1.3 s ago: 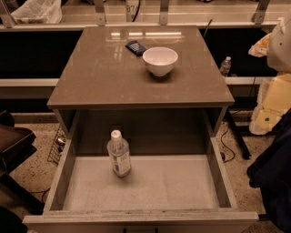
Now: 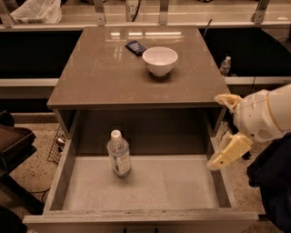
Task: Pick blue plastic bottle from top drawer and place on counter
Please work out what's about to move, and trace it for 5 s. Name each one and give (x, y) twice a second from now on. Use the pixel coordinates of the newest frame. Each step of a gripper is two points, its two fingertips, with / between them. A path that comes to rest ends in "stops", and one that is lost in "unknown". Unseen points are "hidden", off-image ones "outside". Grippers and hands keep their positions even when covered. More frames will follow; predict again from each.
clear plastic bottle with blue label: (119, 155) (119, 155) (119, 155) (119, 155) (119, 155) (119, 155) (118, 156) (117, 157) (115, 144) (108, 119) (91, 86)
white gripper with yellow fingers: (216, 98)/(210, 166) (198, 94)/(188, 159) (192, 93)/(180, 157) (165, 109)/(153, 165) (145, 120)/(131, 172) (132, 130)/(121, 174) (117, 143)/(110, 169) (117, 145)/(110, 167) (114, 132)/(107, 153) (107, 107)/(97, 128) (89, 76)/(79, 94)

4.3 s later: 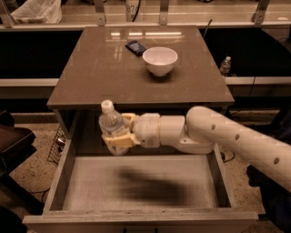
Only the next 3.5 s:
clear plastic bottle with blue label: (113, 130) (97, 97) (80, 63) (70, 43) (76, 49) (81, 55) (83, 56) (84, 56)
white gripper with yellow fingers: (112, 118)/(103, 139) (95, 86)/(85, 105) (78, 55)/(67, 72) (68, 36)/(57, 51) (74, 43)/(63, 57) (80, 49)/(70, 62) (82, 51)/(72, 64) (82, 51)/(72, 64)

